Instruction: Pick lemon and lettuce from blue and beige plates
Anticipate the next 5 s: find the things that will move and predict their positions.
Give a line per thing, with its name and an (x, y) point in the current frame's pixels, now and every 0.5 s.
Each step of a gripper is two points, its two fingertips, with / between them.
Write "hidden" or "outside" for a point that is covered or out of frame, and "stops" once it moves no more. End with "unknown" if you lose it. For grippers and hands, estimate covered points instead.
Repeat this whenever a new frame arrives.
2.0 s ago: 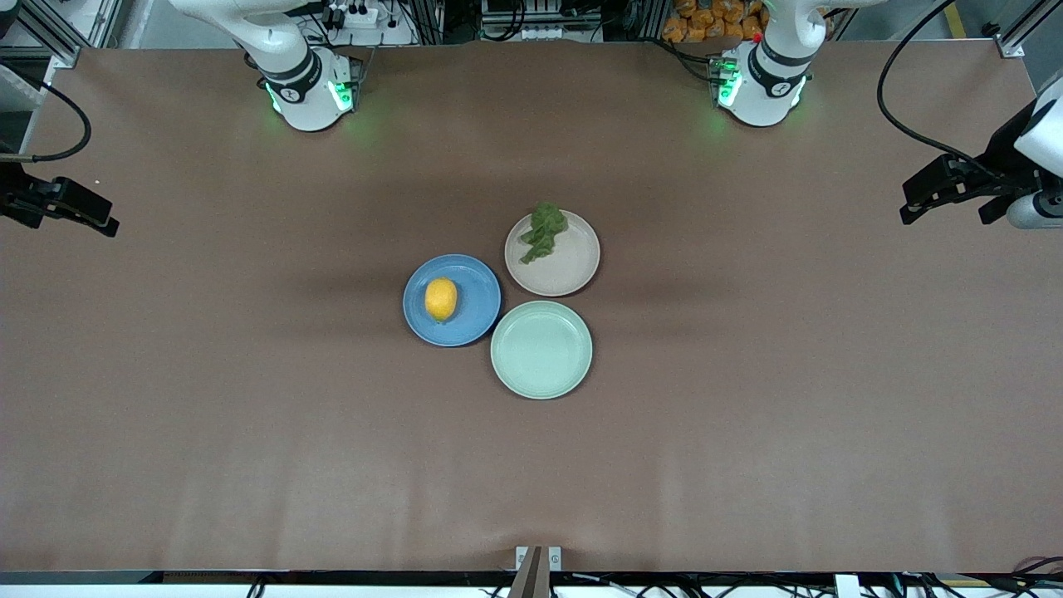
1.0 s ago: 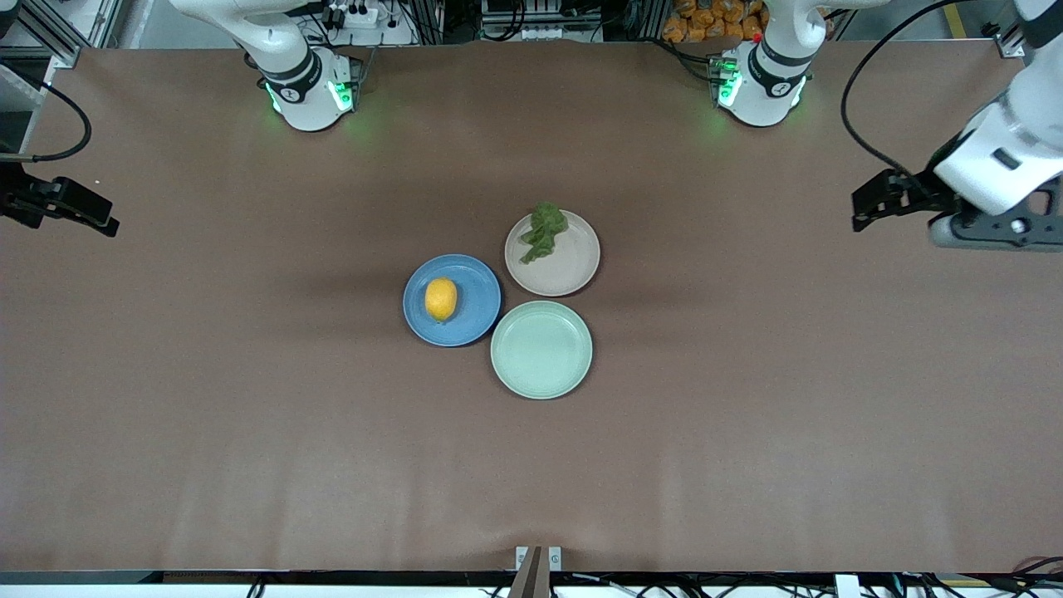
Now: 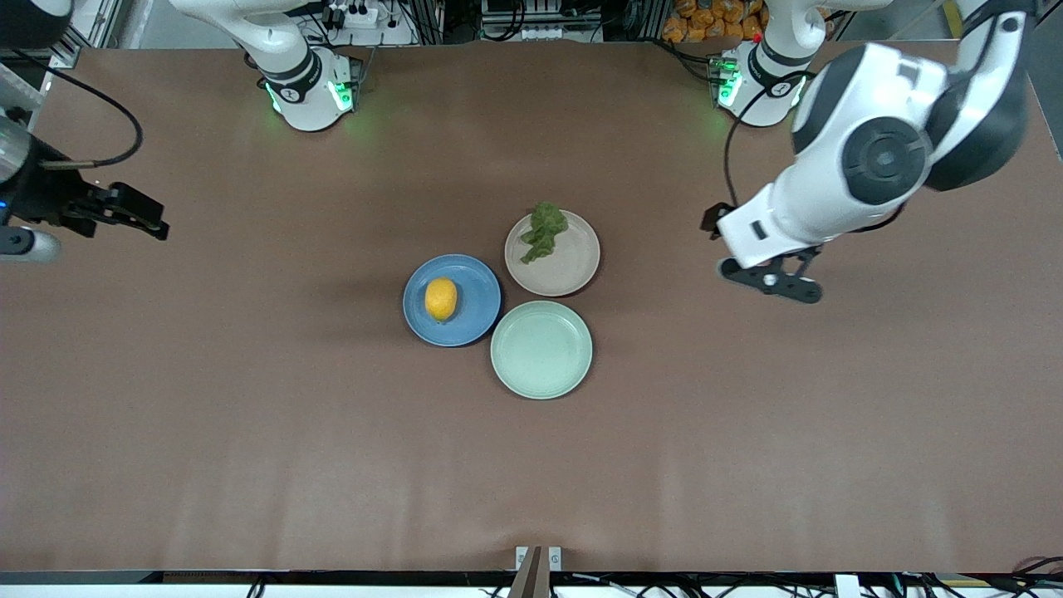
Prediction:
green lettuce leaf: (543, 231) (543, 231) (543, 231) hidden hidden hidden (543, 231) (542, 244) (571, 279) (650, 329) hidden
robot's left gripper: (713, 236)/(770, 252) (623, 233)/(673, 247) (565, 216)/(610, 227) (536, 216)/(577, 226) (529, 223)/(569, 233) (529, 222)/(568, 232) (542, 226)/(557, 229) (545, 240)/(546, 240) (571, 268)/(572, 268) (641, 314)/(643, 314) (712, 342)/(714, 342)
robot's right gripper: (99, 232)/(166, 234) (184, 250)/(245, 255) (263, 267)/(318, 274) (327, 279)/(377, 286) (356, 287)/(403, 295) (381, 299)/(425, 309) (400, 300)/(442, 312) (415, 294)/(455, 308) (423, 294)/(461, 309) (426, 294)/(462, 307) (434, 300)/(458, 309)

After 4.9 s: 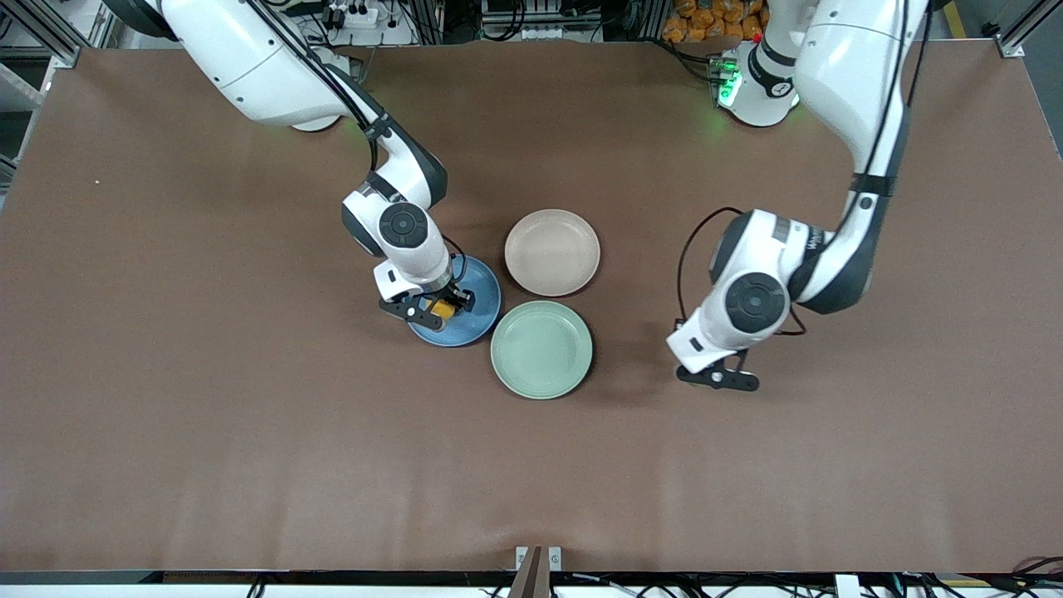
yellow lemon: (440, 299) (433, 305) (389, 306) (318, 311) (263, 313) (253, 313) (260, 316) (269, 319) stops
robot's left gripper: (702, 338)/(704, 338) (751, 353)/(752, 353) (765, 361)/(766, 361) (758, 367)/(776, 369) (750, 372)/(797, 377) (766, 364)/(814, 366) (778, 338)/(826, 338) (777, 336)/(825, 336) (781, 322)/(830, 323) (785, 287)/(834, 290) (800, 273)/(852, 275)
robot's right gripper: (434, 299)/(458, 308) (426, 305)/(451, 315) (382, 300)/(409, 308) (305, 305)/(334, 310) (250, 310)/(280, 311) (243, 315)/(271, 313) (253, 317)/(280, 315) (263, 322)/(289, 320) (267, 326)/(293, 324) (261, 326)/(298, 324) (243, 322)/(286, 321)

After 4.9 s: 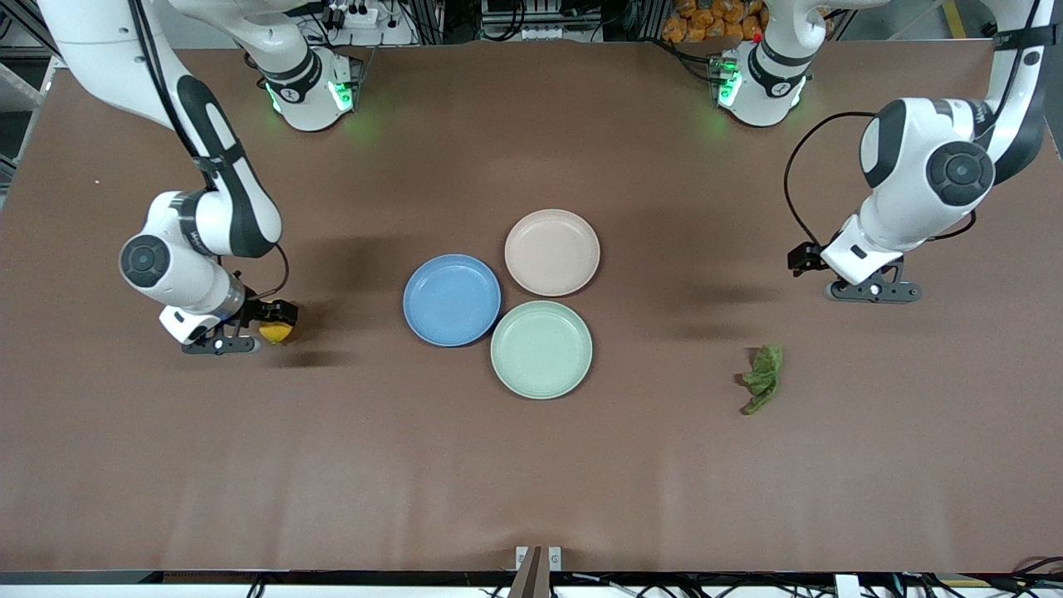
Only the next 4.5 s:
robot's left gripper: (797, 273)/(849, 275) (831, 281)/(890, 283) (865, 259)/(931, 261) (884, 219)/(956, 225) (883, 204)/(956, 212) stops
robot's right gripper: (247, 323)/(290, 321) (210, 315)/(256, 315) (167, 309)/(217, 309) (114, 294)/(170, 294) (71, 273)/(134, 272) (30, 248)/(101, 248) (36, 232)/(108, 232) (57, 234)/(128, 232) stops

